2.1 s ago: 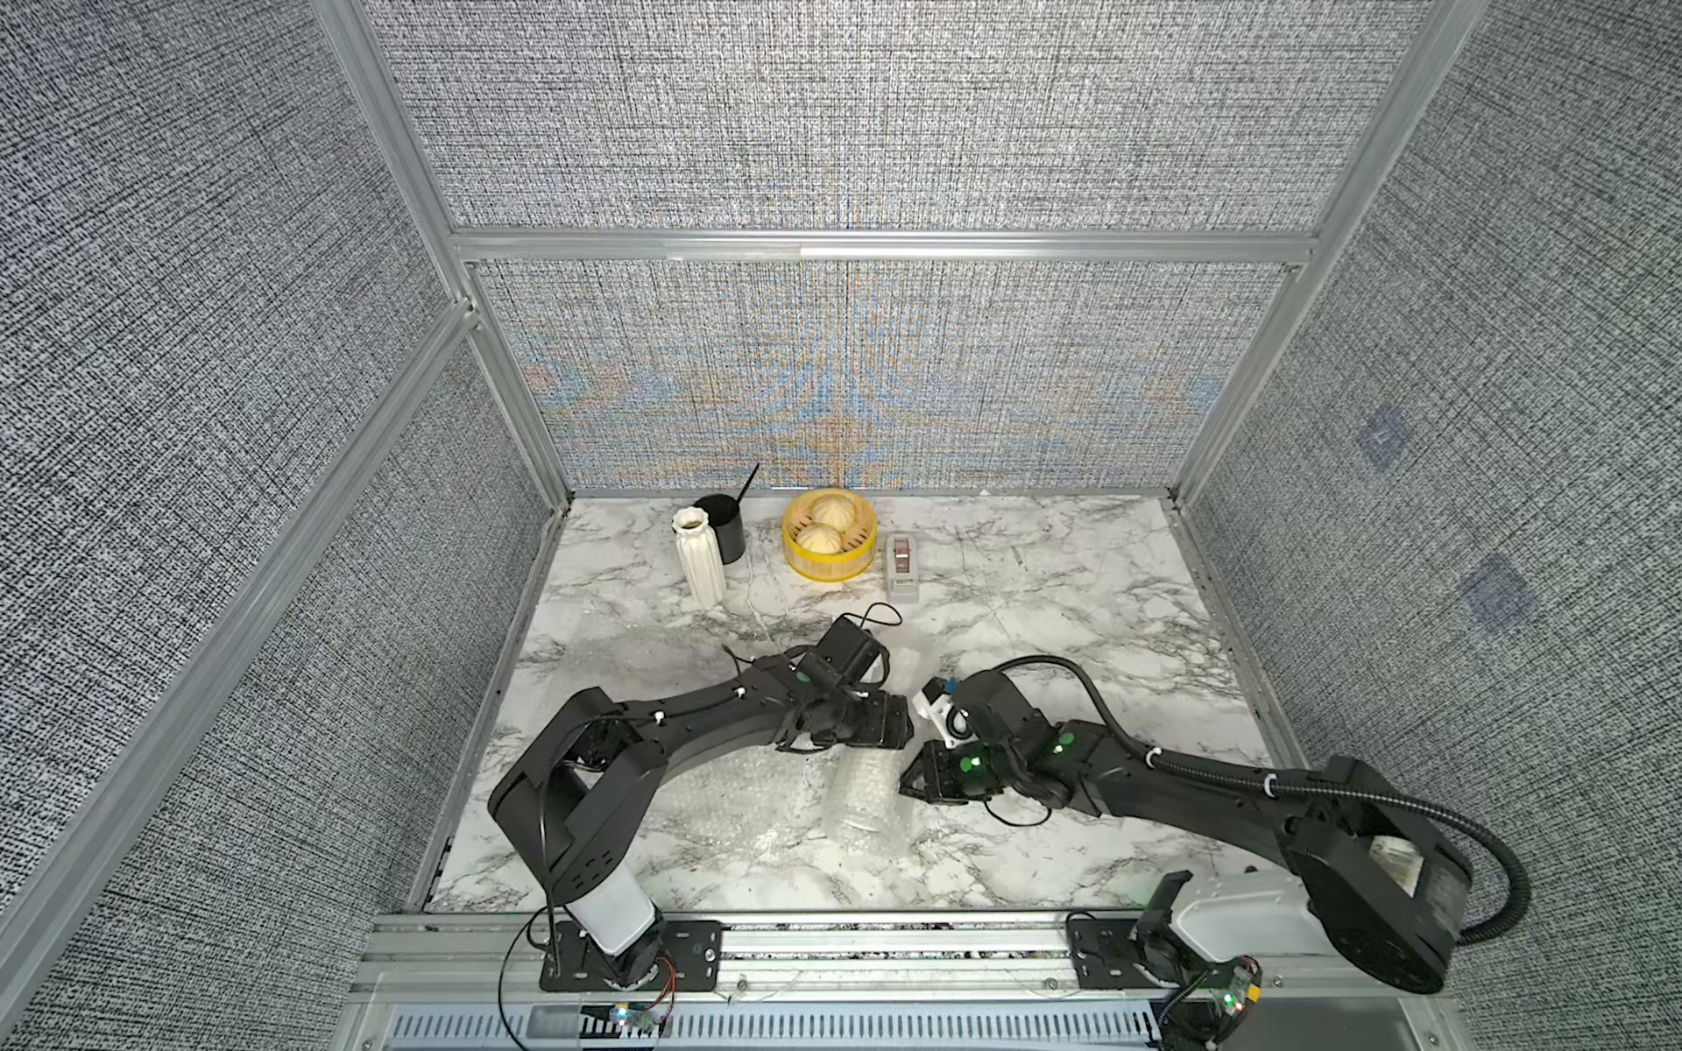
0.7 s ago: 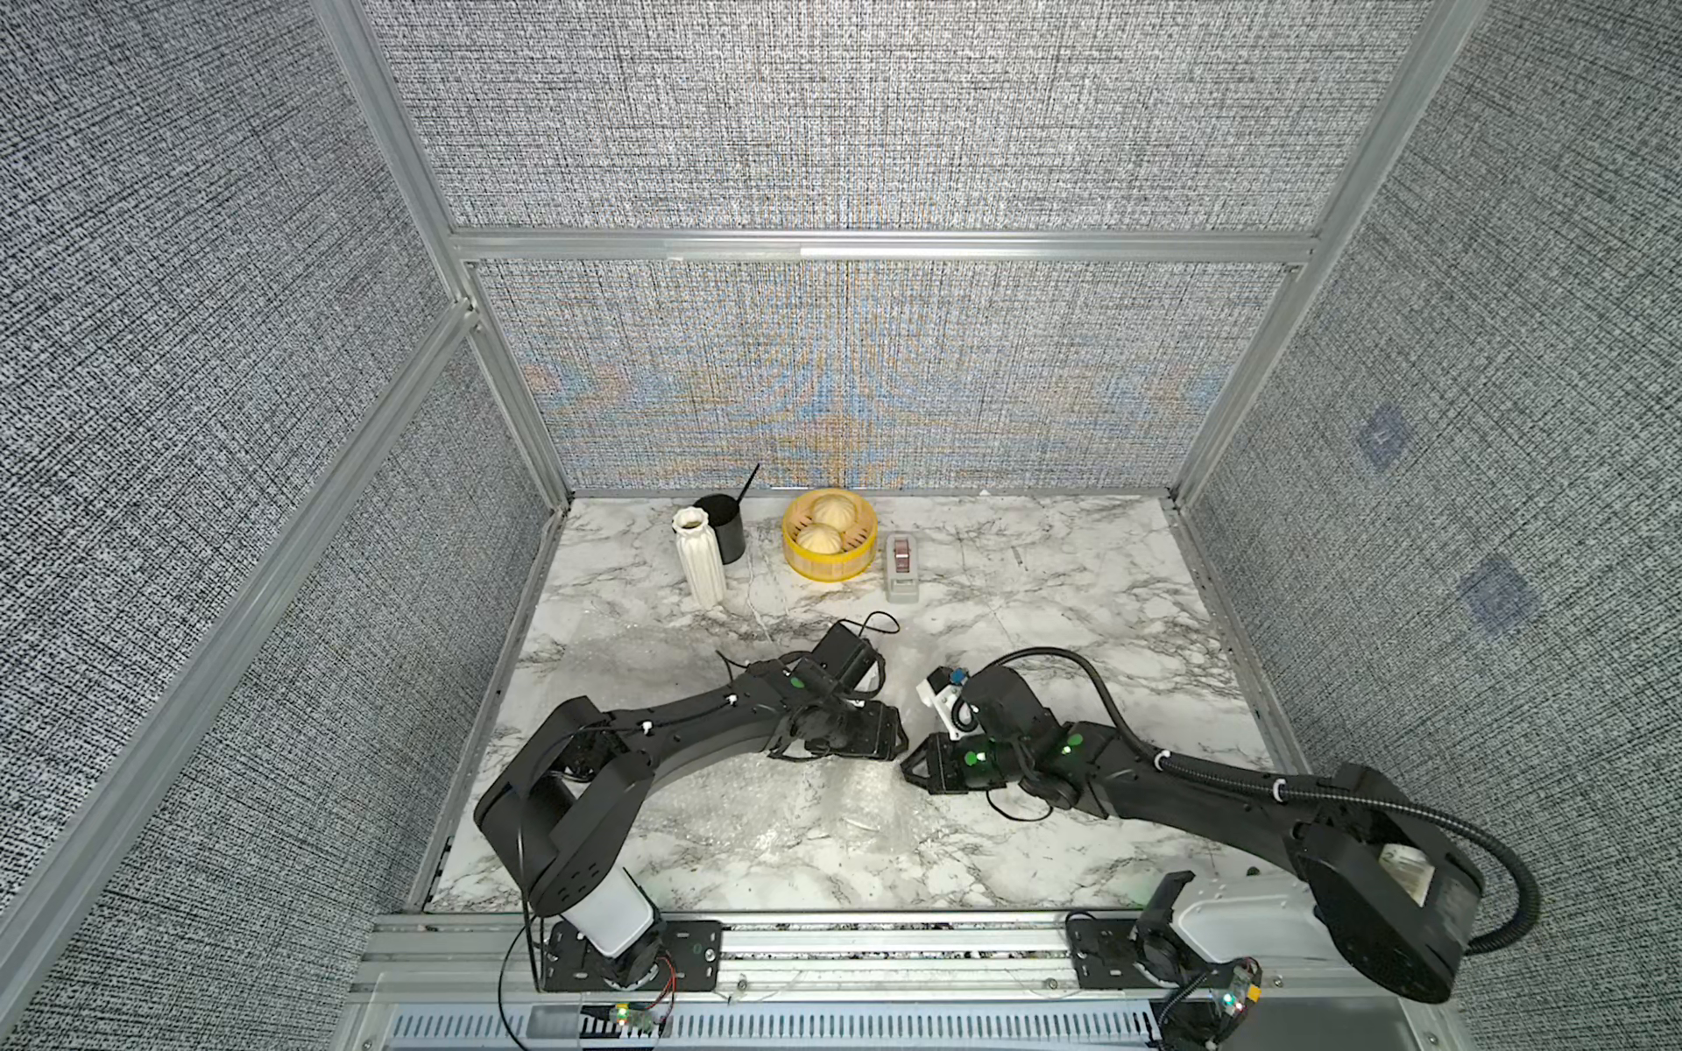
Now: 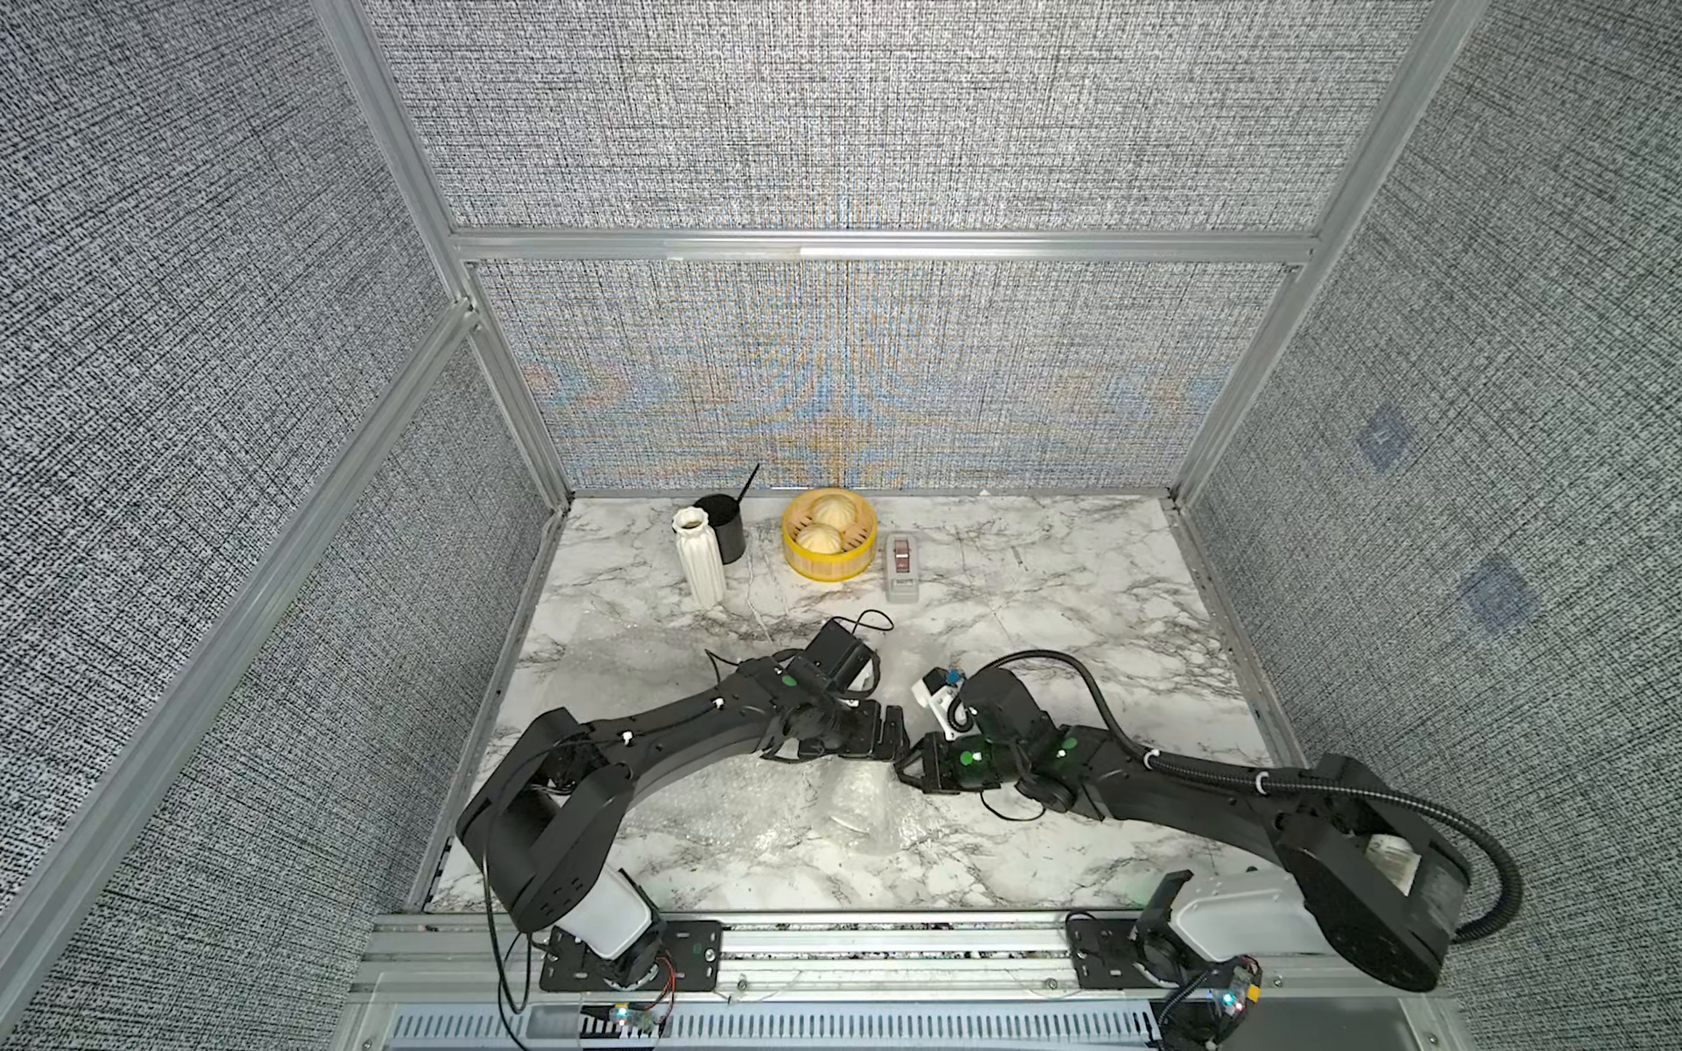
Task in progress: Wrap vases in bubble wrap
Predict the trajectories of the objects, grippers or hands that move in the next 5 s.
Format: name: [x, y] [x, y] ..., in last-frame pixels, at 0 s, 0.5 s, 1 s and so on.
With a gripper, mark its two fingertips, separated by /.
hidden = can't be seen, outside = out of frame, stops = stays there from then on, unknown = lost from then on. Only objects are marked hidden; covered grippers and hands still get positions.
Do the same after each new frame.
robot's right gripper: [889, 773]/[891, 773] [892, 775]/[893, 775] [907, 747]/[913, 747] [906, 701]/[908, 701] [902, 699]/[903, 699] [899, 694]/[900, 694] [903, 679]/[904, 679] [902, 656]/[915, 658] stops

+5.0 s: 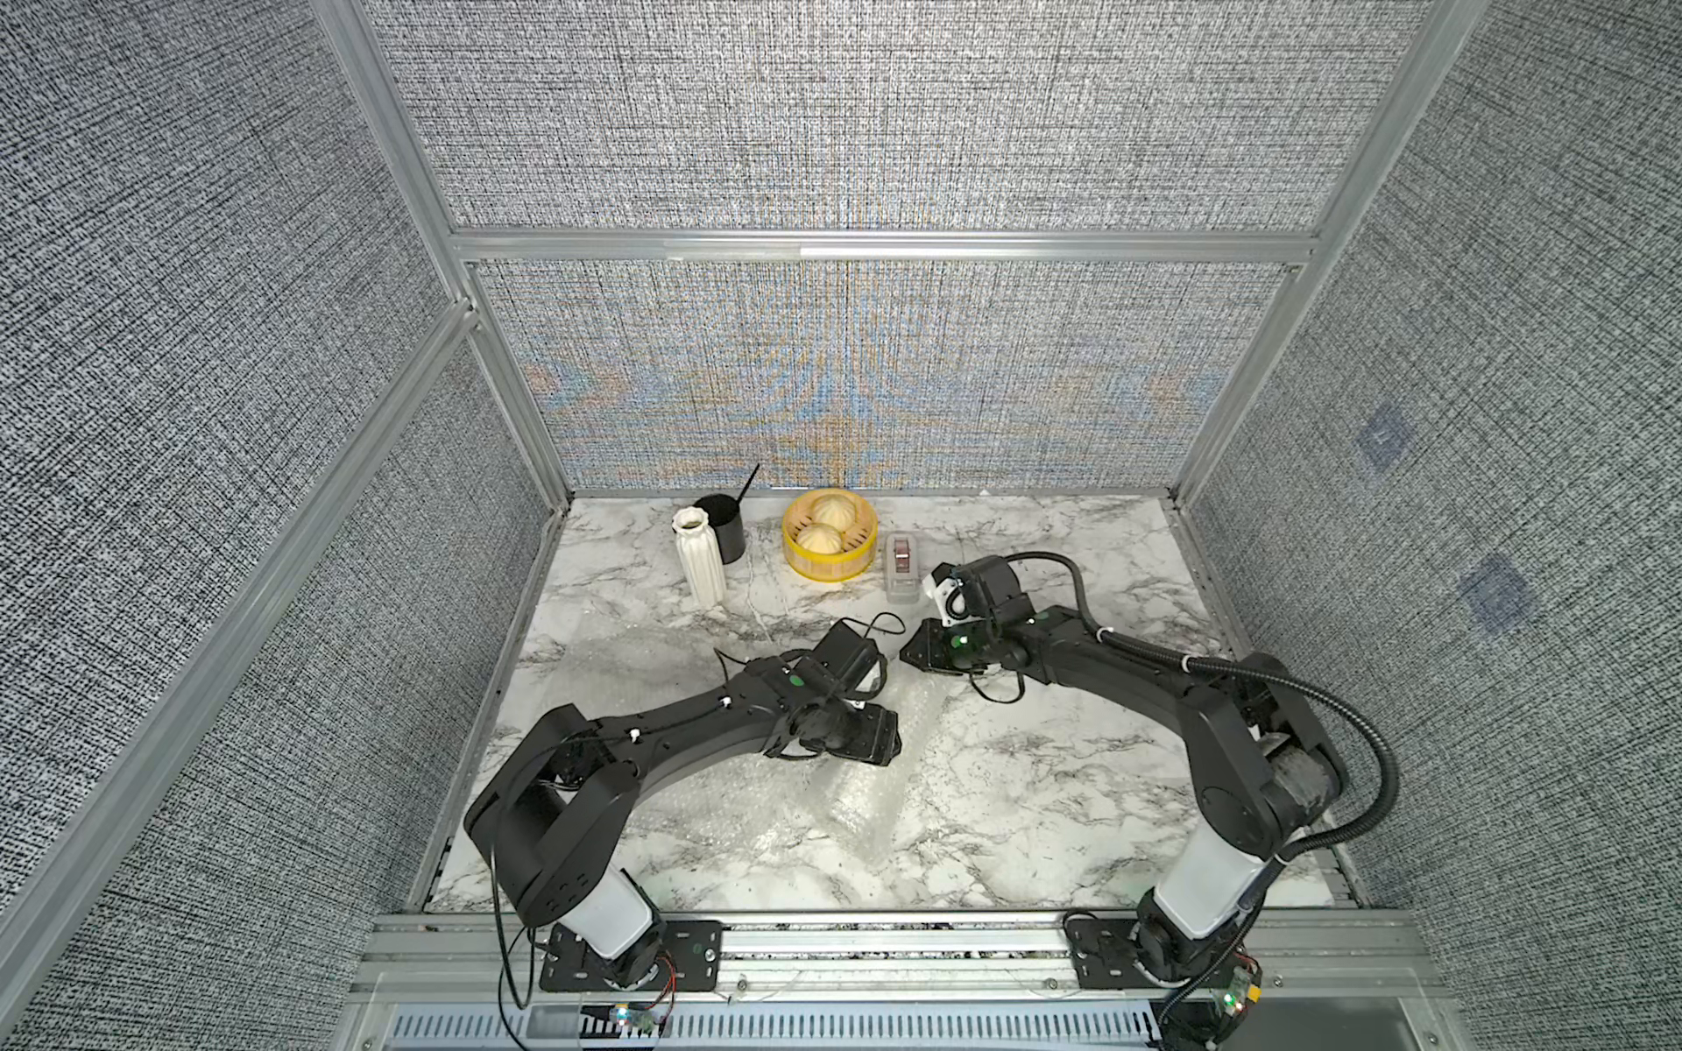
robot's right gripper: [901, 654]/[910, 655] [906, 612]/[922, 615] [905, 558]/[930, 569] [898, 562]/[917, 572] [889, 564]/[904, 574] [893, 567]/[906, 576] [894, 568]/[904, 576] [897, 571]/[901, 574] [902, 572]/[903, 572] [903, 574]/[903, 575] [902, 588]/[902, 589]

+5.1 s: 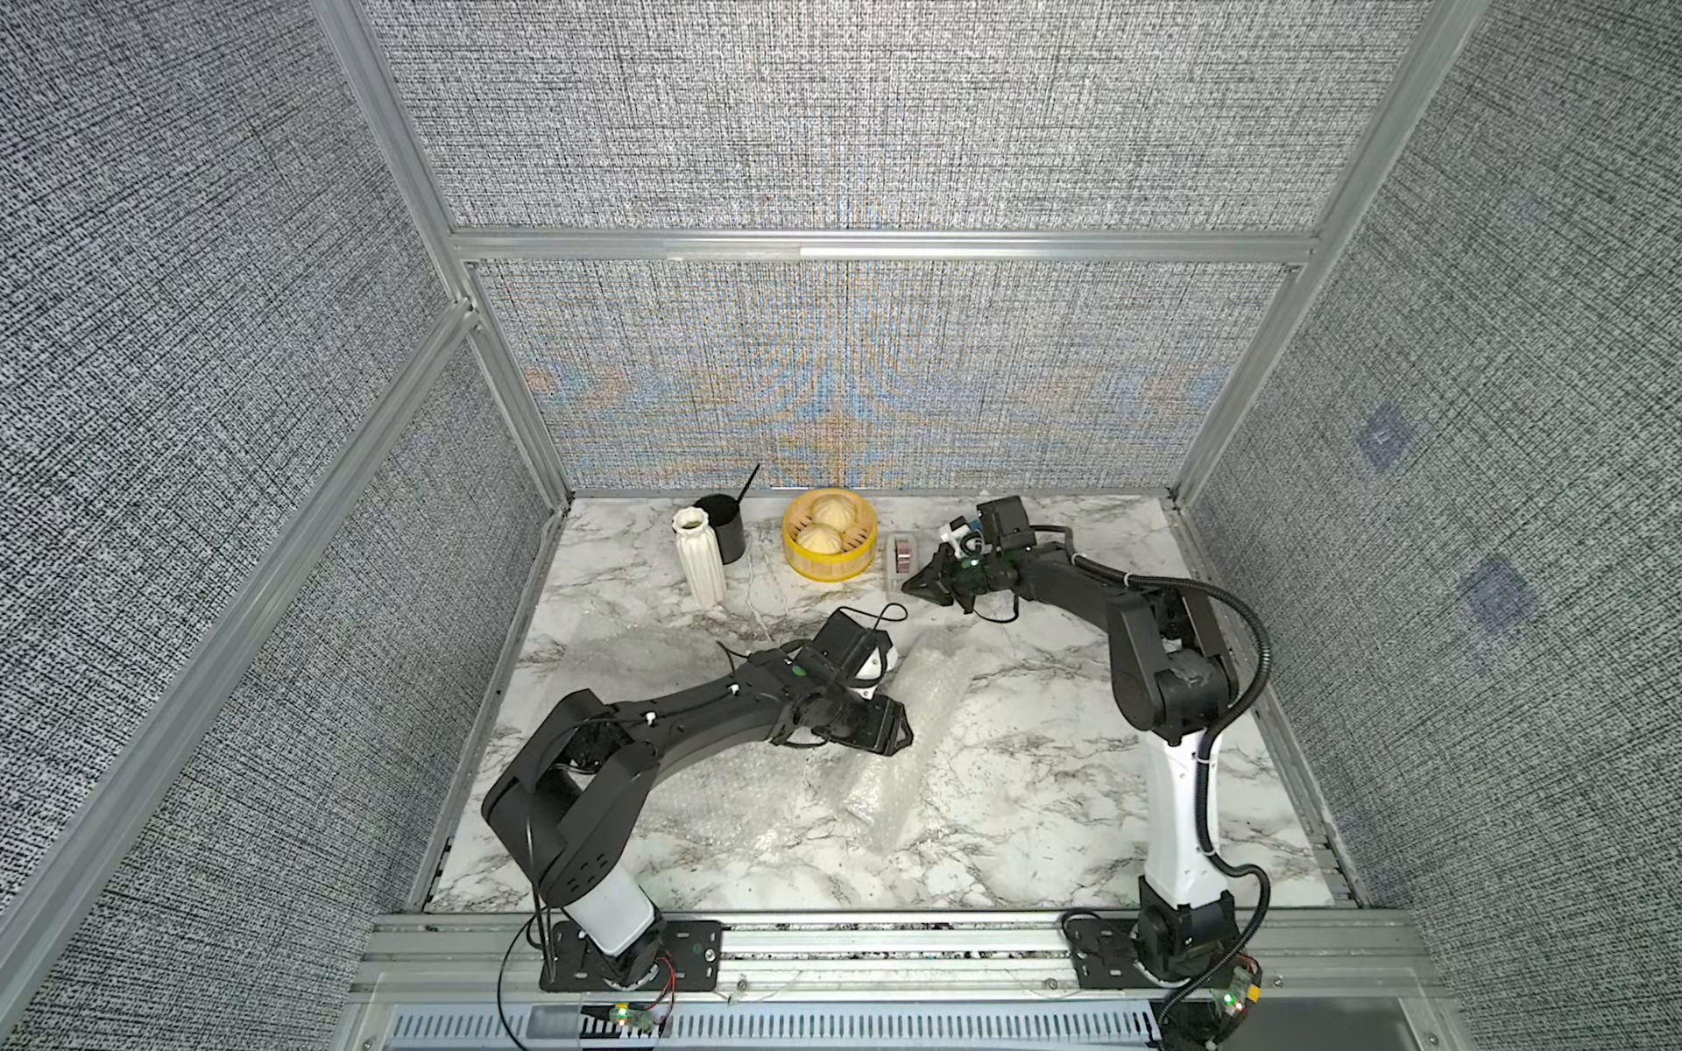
robot's right gripper: [902, 588]/[903, 588] [901, 606]/[902, 606] [908, 606]/[908, 607] [921, 562]/[922, 562] [934, 657]/[934, 657] [913, 696]/[914, 696] [916, 698]/[917, 698] [909, 699]/[909, 699] [919, 692]/[920, 692] [912, 700]/[913, 700] [910, 708]/[911, 708]

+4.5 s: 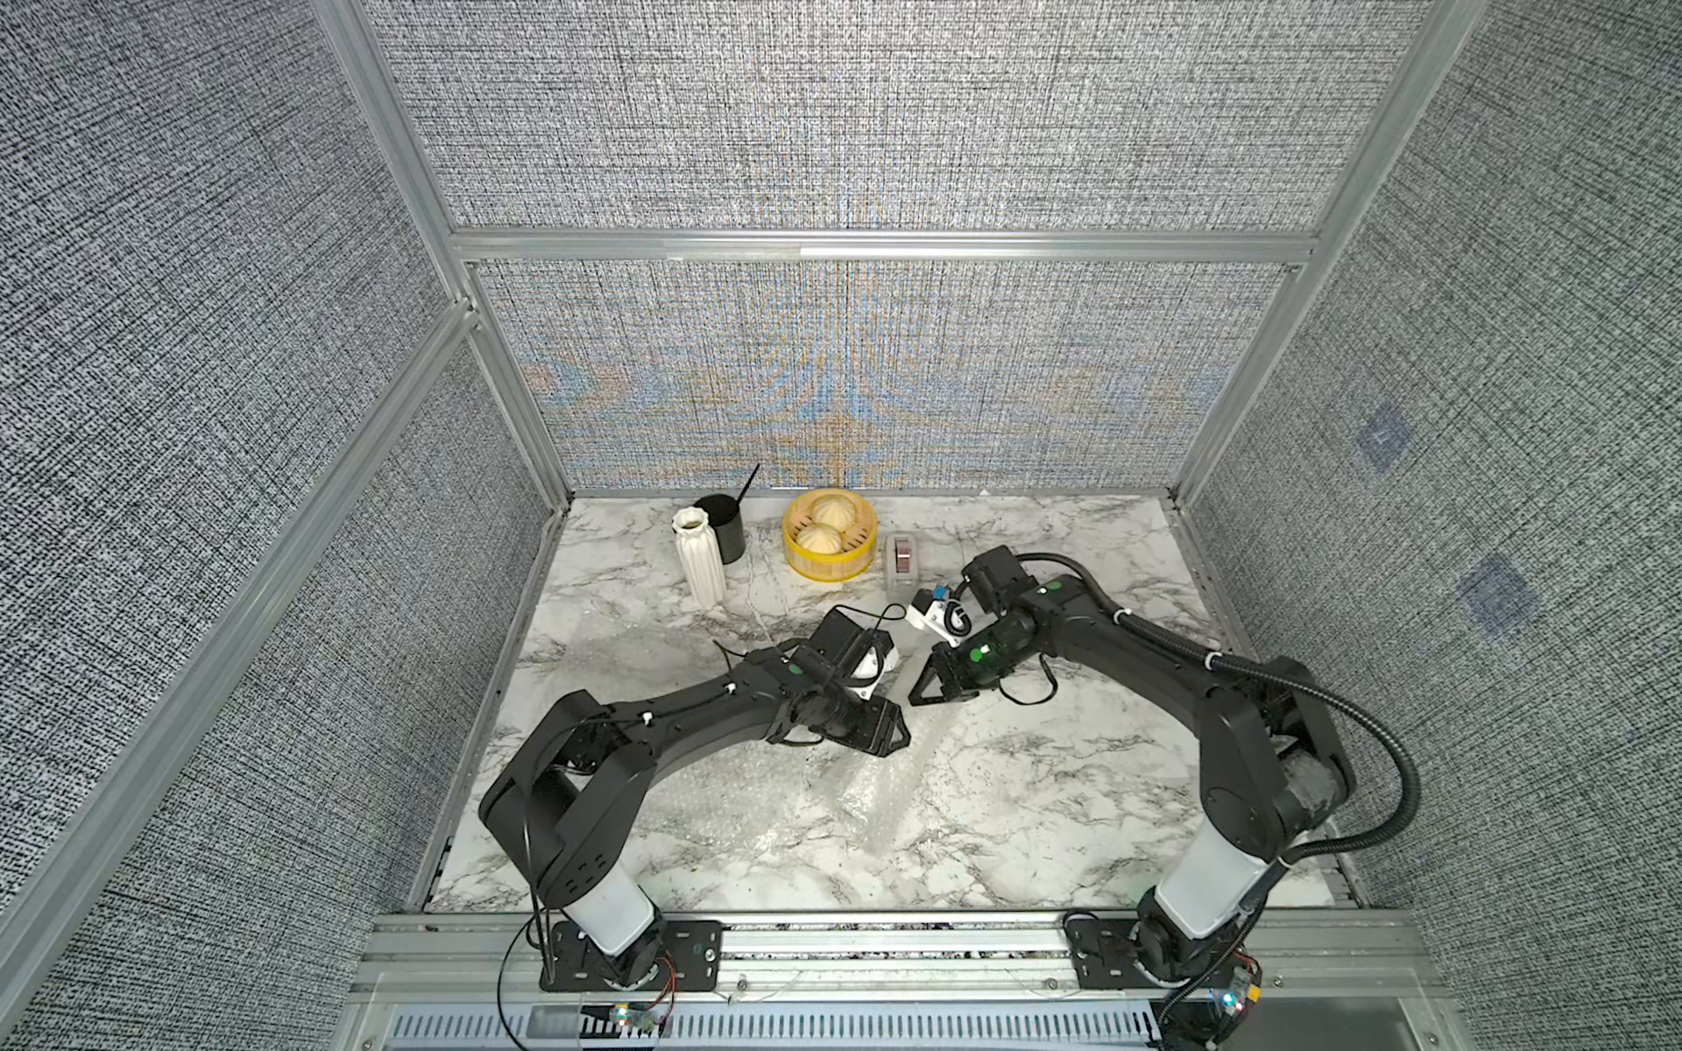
robot's left gripper: [869, 733]/[903, 743] [869, 733]/[904, 744] [844, 727]/[895, 743] [854, 683]/[902, 691] [867, 684]/[902, 687] [857, 692]/[890, 695] [848, 719]/[895, 727] [849, 711]/[897, 721] [869, 724]/[904, 734] stops

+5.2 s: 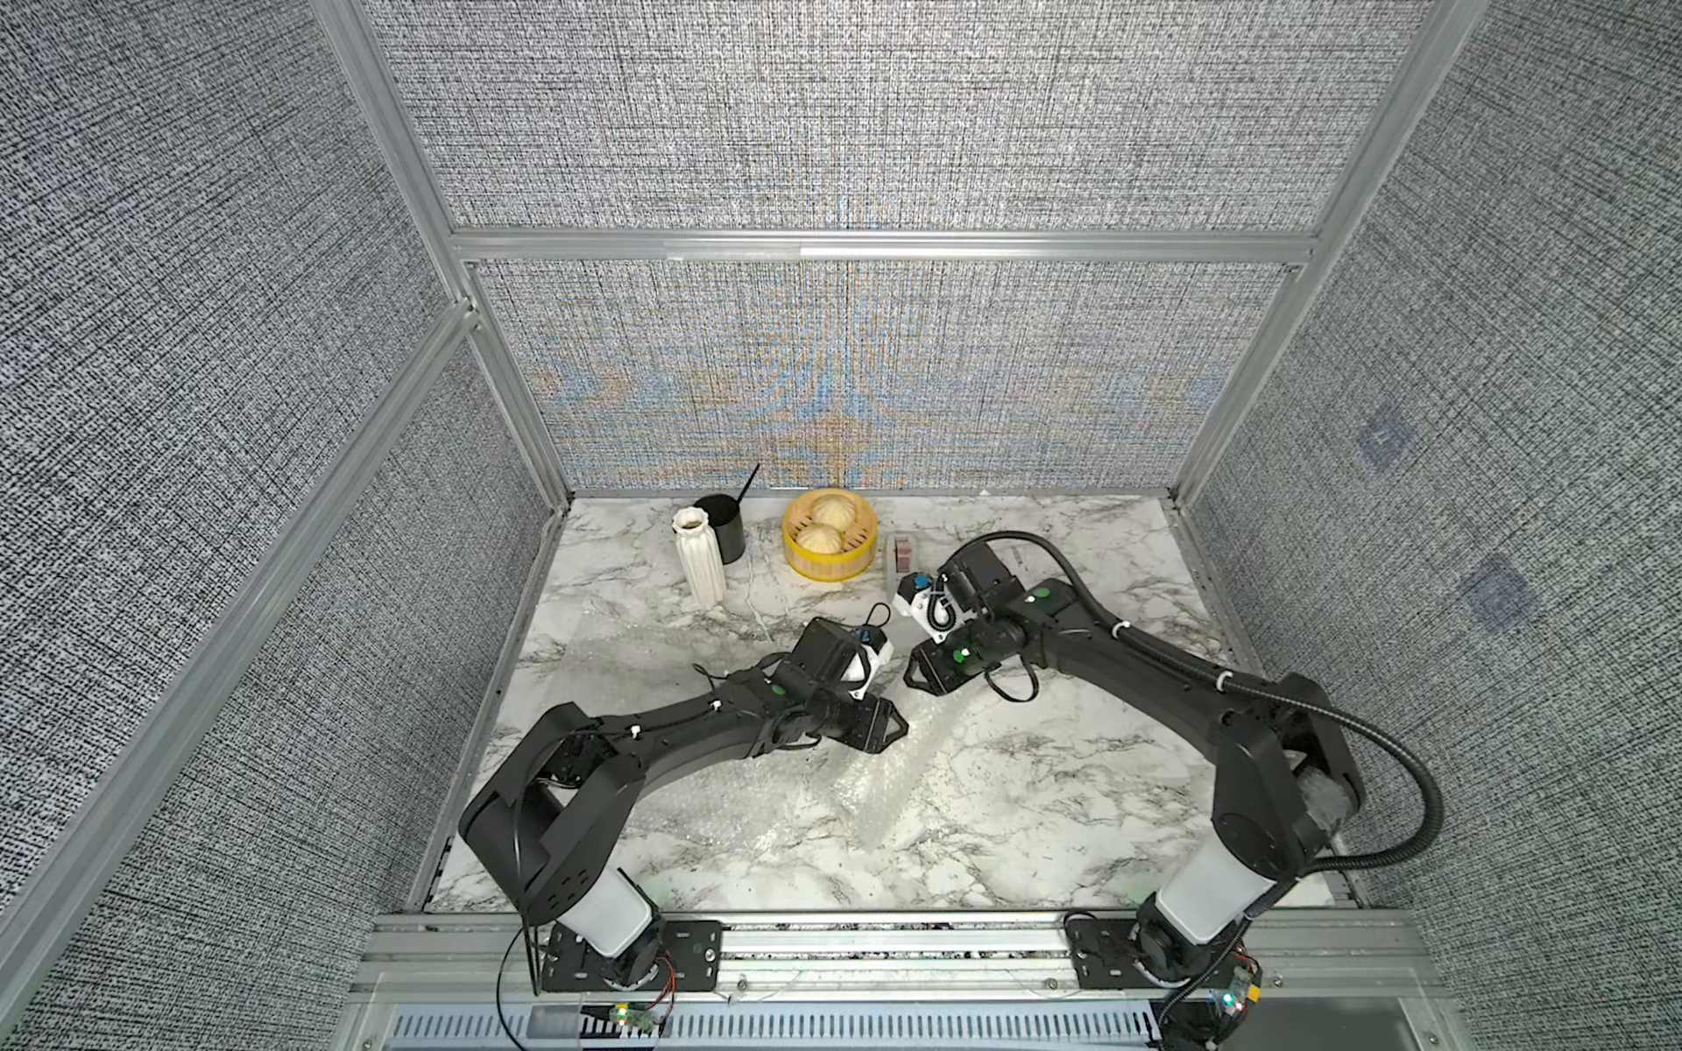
bubble-wrapped vase: [901, 733] [901, 733] [901, 733] [901, 733] [909, 737] [921, 743] [939, 739] [968, 722] [1001, 700] [1033, 675] [1033, 675]
robot's left gripper: [875, 723]/[902, 733] [875, 723]/[902, 732] [875, 722]/[902, 732] [875, 724]/[901, 733] [878, 723]/[903, 732] [851, 722]/[894, 734] [845, 736]/[898, 753] [885, 741]/[923, 747] [985, 701]/[1023, 698] [980, 668]/[1036, 661] [883, 645]/[950, 642]
robot's right gripper: [906, 682]/[921, 673] [902, 679]/[908, 679] [898, 685]/[901, 685] [908, 713]/[911, 714] [904, 691]/[905, 691] [903, 695]/[904, 695] [902, 681]/[903, 681] [943, 659]/[944, 659] [1025, 641]/[1025, 642] [1037, 630]/[1045, 634] [951, 609]/[977, 609]

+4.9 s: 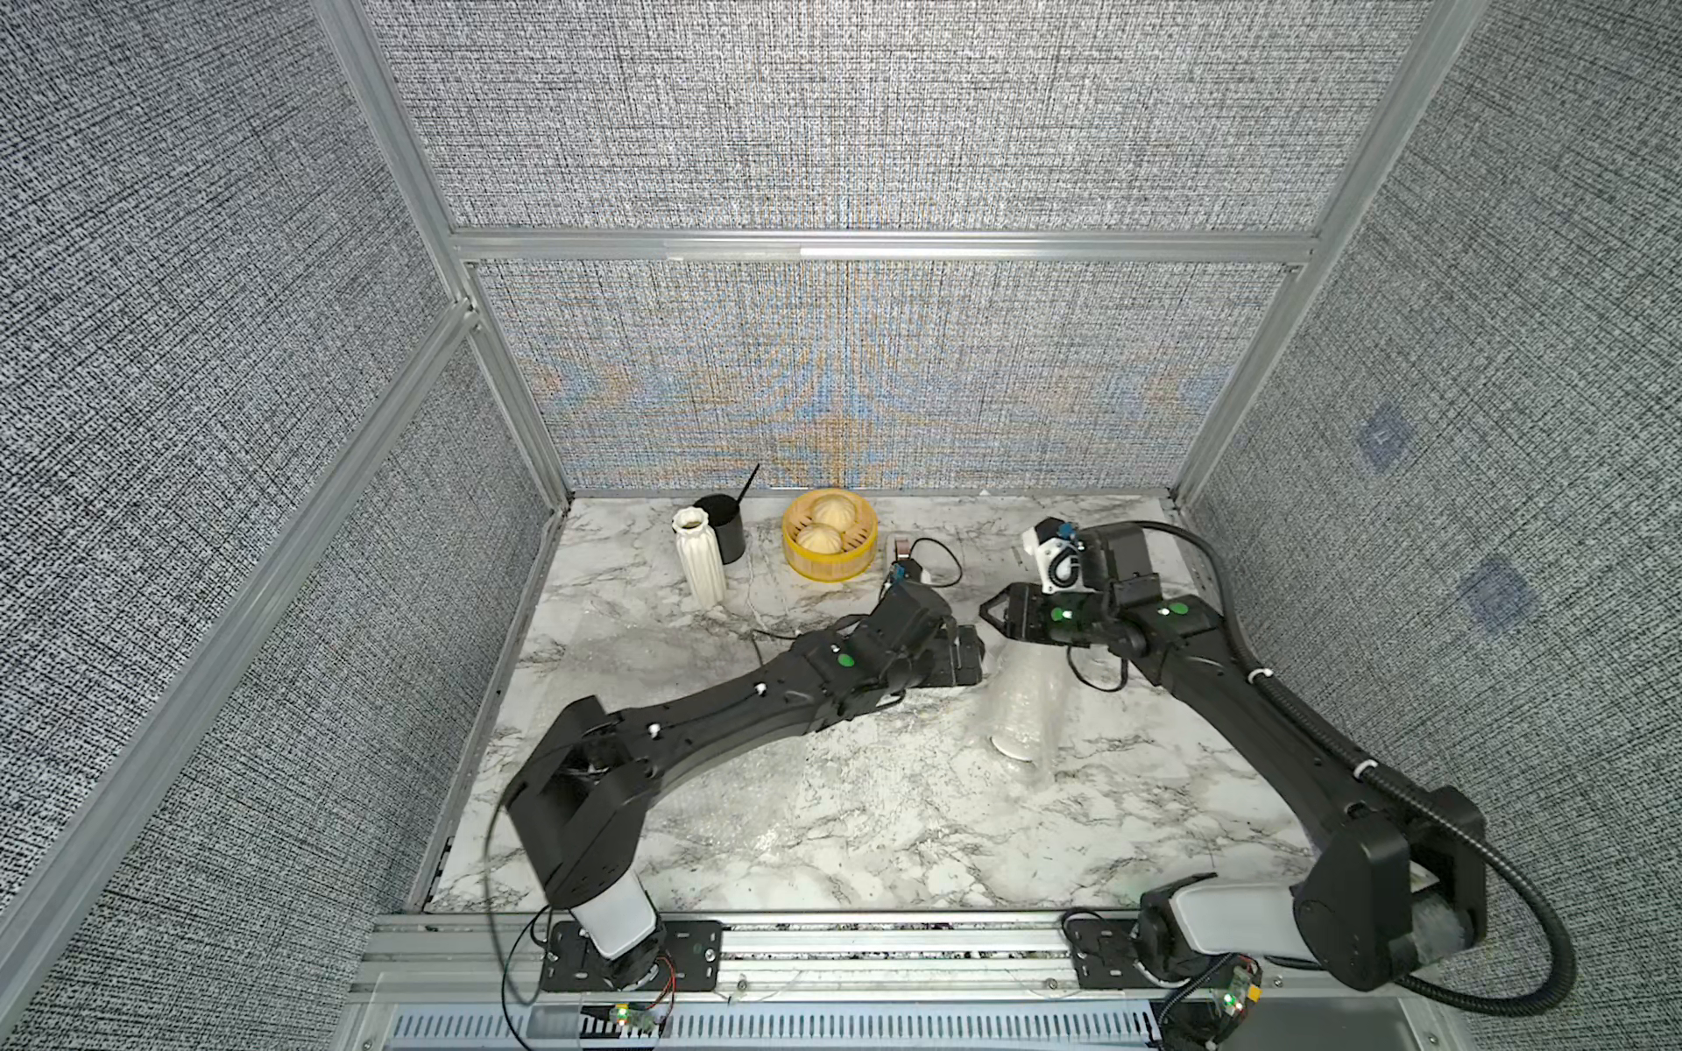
white ribbed vase: [699, 557] [699, 557] [699, 557] [699, 557] [699, 557] [699, 557] hidden [732, 682] [731, 712] [767, 723] [863, 720]
robot's left gripper: [915, 650]/[980, 646] [745, 628]/[816, 617] [670, 590]/[733, 573] [675, 565]/[726, 551] [681, 564]/[716, 553] [682, 560]/[713, 552] [694, 597]/[730, 587] [709, 694]/[746, 682] [711, 711]/[748, 699] [750, 722]/[787, 714] [850, 720]/[883, 715]
robot's right gripper: [979, 610]/[1002, 614] [838, 613]/[866, 602] [803, 621]/[831, 605] [810, 602]/[839, 586] [819, 595]/[848, 578] [827, 595]/[857, 578] [824, 665]/[859, 665] [804, 707]/[824, 712] [798, 729]/[807, 732] [828, 722]/[829, 723] [914, 718]/[915, 718]

